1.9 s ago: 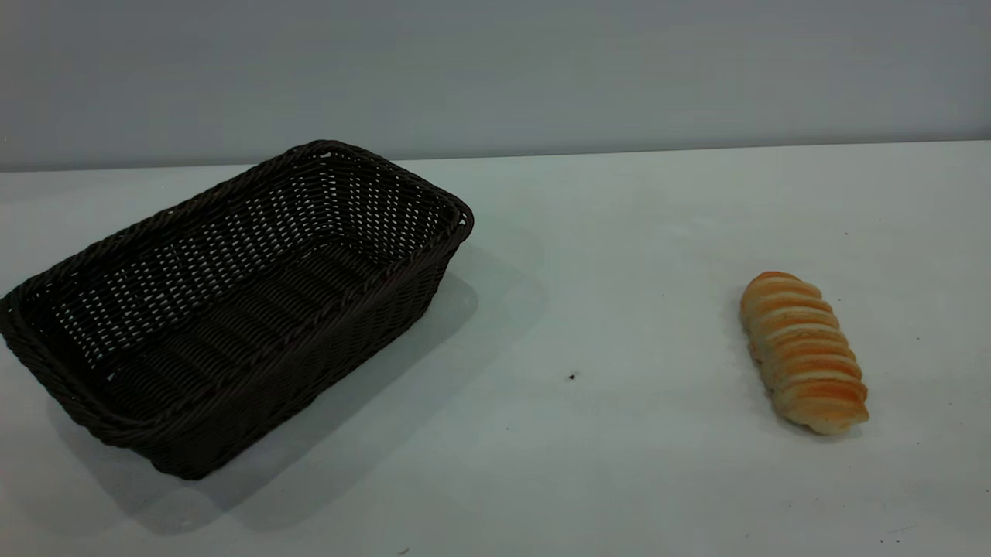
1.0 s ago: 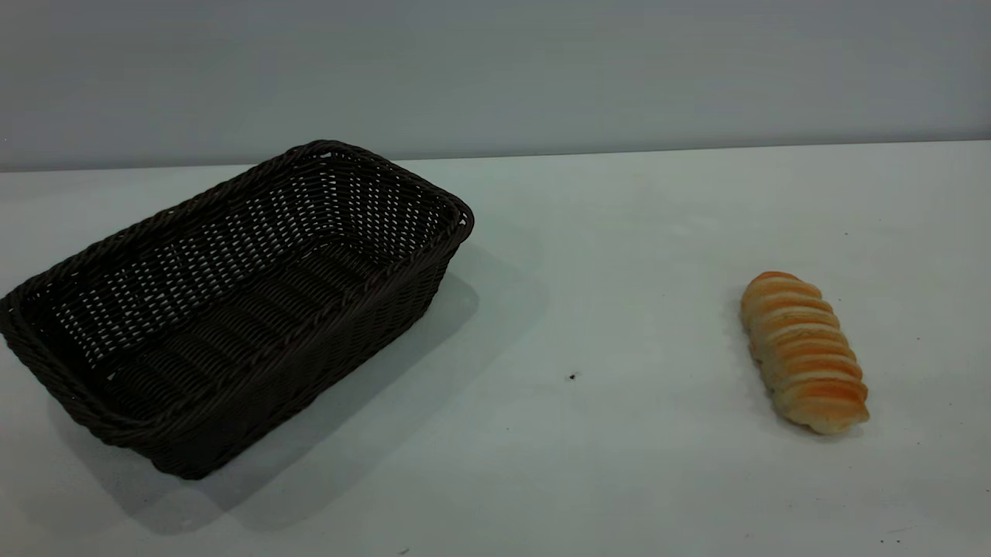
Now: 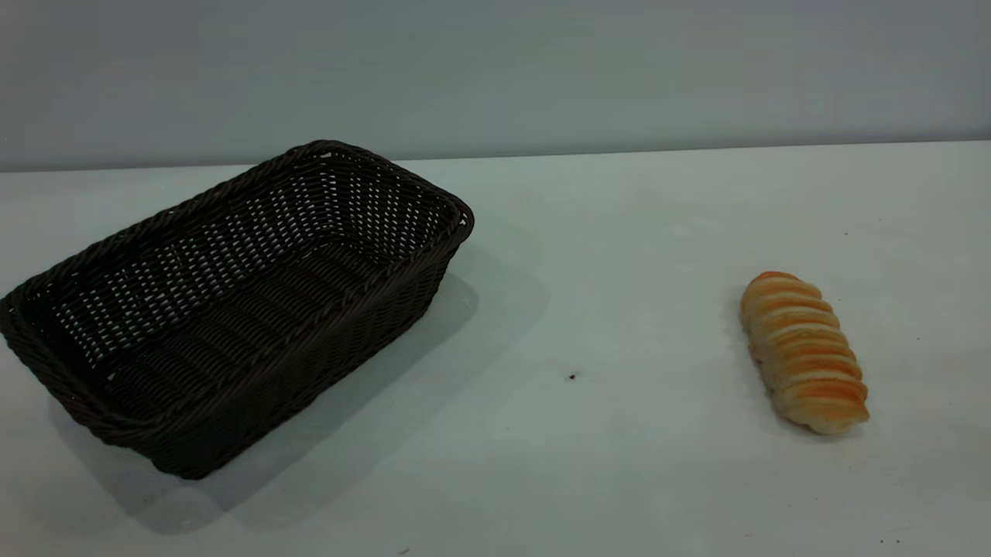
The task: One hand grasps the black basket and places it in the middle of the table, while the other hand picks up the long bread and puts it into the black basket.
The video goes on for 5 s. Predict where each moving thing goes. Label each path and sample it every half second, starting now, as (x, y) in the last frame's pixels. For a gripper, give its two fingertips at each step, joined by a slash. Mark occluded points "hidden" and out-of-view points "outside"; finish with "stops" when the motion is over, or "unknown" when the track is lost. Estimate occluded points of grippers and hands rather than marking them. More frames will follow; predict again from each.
black wicker basket: (237, 306) (237, 306) (237, 306) (237, 306) (254, 303) (287, 271) (365, 226) (405, 265) (435, 294) stops
robot's left gripper: outside outside outside/(3, 301) (36, 409)/(118, 364) (119, 452)/(152, 428) (104, 344)/(139, 322) (203, 254)/(234, 244) (280, 325)/(306, 314) (271, 321)/(319, 301) (140, 210)/(205, 197) (11, 67)/(90, 58)
robot's right gripper: outside outside outside outside outside outside outside outside outside outside (980, 211)/outside

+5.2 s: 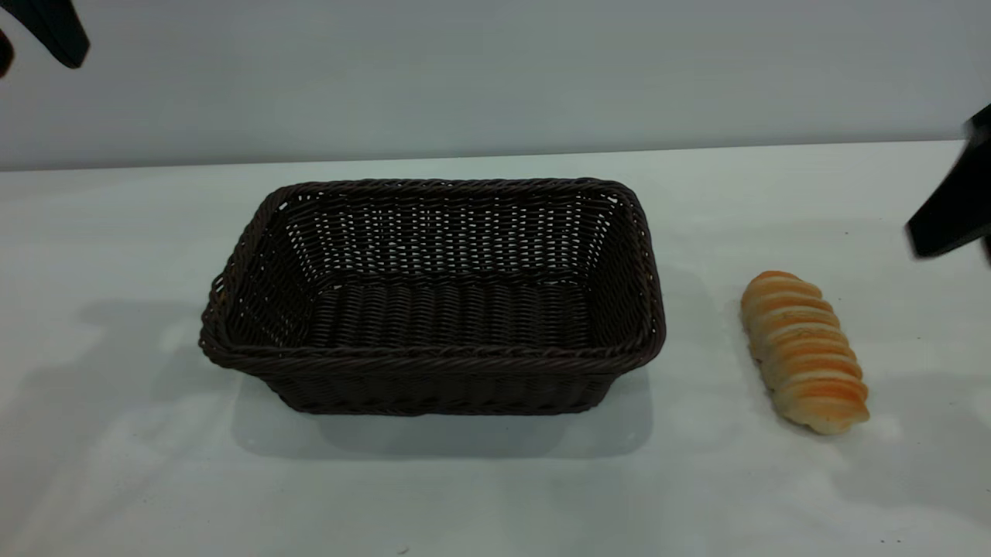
long ridged bread: (804, 351) (749, 277) (695, 203) (528, 211) (542, 289) (551, 300) stops
robot's left gripper: outside/(74, 46) outside/(51, 66) outside/(49, 70) outside/(48, 72) outside outside outside outside outside outside outside
robot's right gripper: (924, 244)/(989, 250) (801, 361)/(854, 358) (795, 285)/(800, 285) (522, 220)/(532, 219) (718, 142)/(761, 137) outside outside outside outside outside outside

